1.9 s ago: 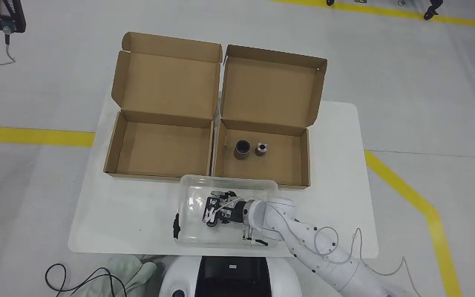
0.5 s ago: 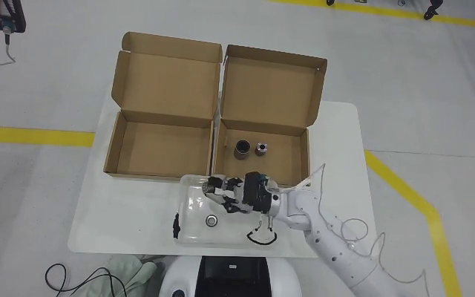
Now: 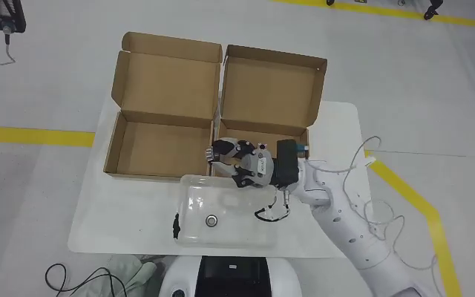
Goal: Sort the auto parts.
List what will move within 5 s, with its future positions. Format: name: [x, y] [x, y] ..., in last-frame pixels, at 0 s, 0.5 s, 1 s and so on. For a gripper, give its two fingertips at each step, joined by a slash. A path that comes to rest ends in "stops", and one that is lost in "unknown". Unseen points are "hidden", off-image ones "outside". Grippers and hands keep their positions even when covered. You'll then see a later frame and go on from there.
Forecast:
silver tapered roller bearing: [211, 155] [226, 128] [247, 128] [246, 132] [236, 127] [223, 125] [204, 137] hidden hidden hidden hidden
robot's right gripper: [211, 162]/[212, 156] [228, 140]/[229, 132] [258, 136]/[259, 128] [247, 145]/[249, 138] [230, 127]/[233, 122] [217, 128]/[219, 124] [197, 142]/[198, 139] [181, 155]/[182, 152] [176, 160]/[177, 157] [177, 160]/[179, 152] [175, 160]/[180, 145]

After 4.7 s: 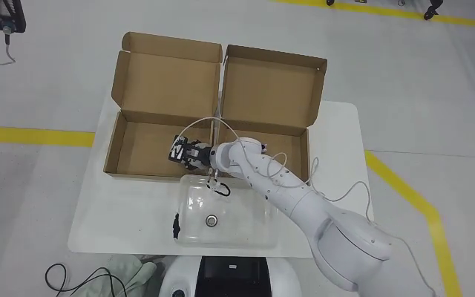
robot's right gripper: [175, 162]/[179, 147] [170, 158]/[175, 142] [156, 167]/[160, 146] [166, 185]/[169, 157] [188, 211]/[188, 183] [203, 227]/[203, 202] [206, 231]/[206, 209] [210, 234]/[207, 206] [211, 234]/[208, 211] [211, 233]/[208, 211] [207, 220]/[206, 214]

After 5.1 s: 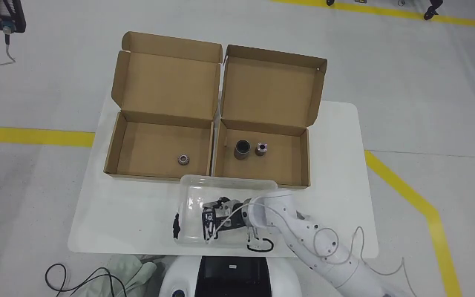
silver tapered roller bearing: hidden [203, 196] [203, 177] [203, 153] [211, 134] [222, 128] [219, 130] [213, 131] [203, 128] [194, 128] [189, 132]
robot's right gripper: [207, 218]/[207, 213] [203, 205]/[203, 199] [190, 193]/[191, 185] [188, 166]/[188, 155] [211, 147]/[213, 134] [222, 144]/[224, 130] [220, 143]/[221, 131] [211, 140]/[213, 130] [200, 135]/[201, 128] [188, 132]/[190, 127] [184, 138]/[187, 133]

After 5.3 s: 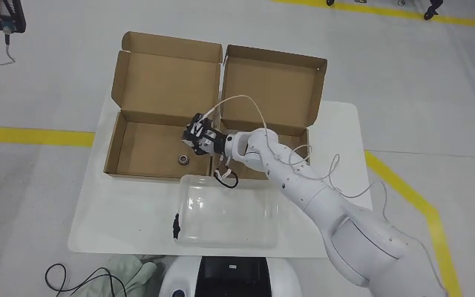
silver tapered roller bearing: [188, 136] [193, 143] [198, 149] [203, 156] stops
robot's right gripper: [182, 141]/[185, 136] [183, 146]/[187, 138] [177, 152]/[186, 131] [168, 153]/[175, 130] [180, 161]/[195, 117] [201, 162]/[220, 117] [235, 158]/[261, 118] [272, 157]/[304, 125] [309, 162]/[348, 138] [345, 178]/[390, 161] [345, 178]/[390, 161]

